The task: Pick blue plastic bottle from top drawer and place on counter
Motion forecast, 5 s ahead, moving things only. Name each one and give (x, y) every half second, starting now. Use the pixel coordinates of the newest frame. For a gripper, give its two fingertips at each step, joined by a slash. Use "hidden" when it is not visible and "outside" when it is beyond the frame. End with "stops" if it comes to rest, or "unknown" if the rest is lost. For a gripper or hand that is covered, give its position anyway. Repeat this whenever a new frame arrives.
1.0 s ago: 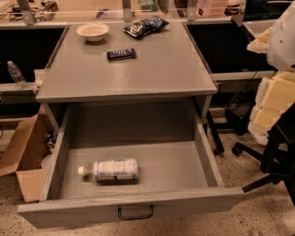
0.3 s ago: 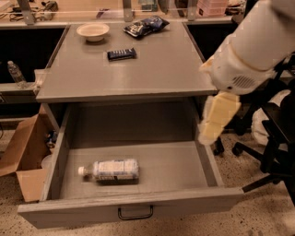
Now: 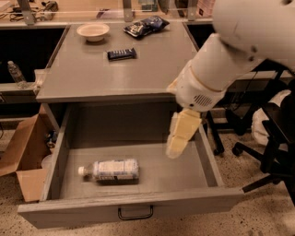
clear plastic bottle with blue-white label: (111, 170) (111, 170) (111, 170) (111, 170) (111, 170) (111, 170) (111, 170) (110, 163) (112, 154) (114, 145) (115, 136)
robot gripper with yellow fingers: (172, 156)/(171, 143) (140, 167)/(140, 153) (124, 172)/(124, 159) (121, 175)/(122, 162) (120, 179)/(121, 164) (118, 182)/(120, 167) (118, 183)/(119, 168) (119, 175)/(119, 162) (120, 166)/(120, 154) (125, 159)/(123, 145) (125, 149)/(124, 136)

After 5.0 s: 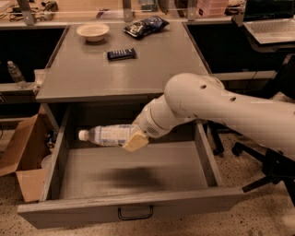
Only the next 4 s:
clear plastic bottle with blue-white label: (115, 136) (119, 96) (121, 74) (124, 64) (137, 50) (149, 49) (156, 52) (161, 58) (161, 60)
robot gripper with yellow fingers: (125, 149)/(124, 136) (130, 111)/(129, 97) (131, 90)/(131, 76) (134, 80)/(134, 66) (144, 65)/(145, 53) (153, 61)/(155, 49) (158, 63)/(160, 51) (162, 69)/(164, 57) (162, 70)/(165, 58)

